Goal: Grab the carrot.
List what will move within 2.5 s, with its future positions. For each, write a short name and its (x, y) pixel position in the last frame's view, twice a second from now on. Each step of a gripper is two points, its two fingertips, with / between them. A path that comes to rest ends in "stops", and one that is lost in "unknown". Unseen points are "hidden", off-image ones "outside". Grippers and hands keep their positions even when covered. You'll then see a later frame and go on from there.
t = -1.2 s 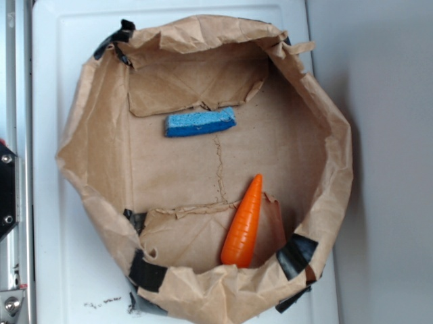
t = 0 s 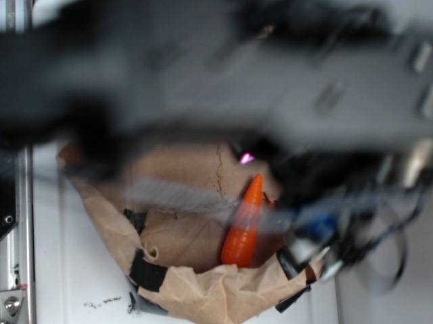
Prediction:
orange toy carrot: (244, 226) (244, 226) (244, 226) hidden hidden (252, 229)
black robot gripper: (242, 161)/(281, 219) (251, 133)/(289, 189) (198, 155)/(237, 209) (207, 174)/(245, 228) (216, 192)/(254, 246) (233, 209)/(264, 249)

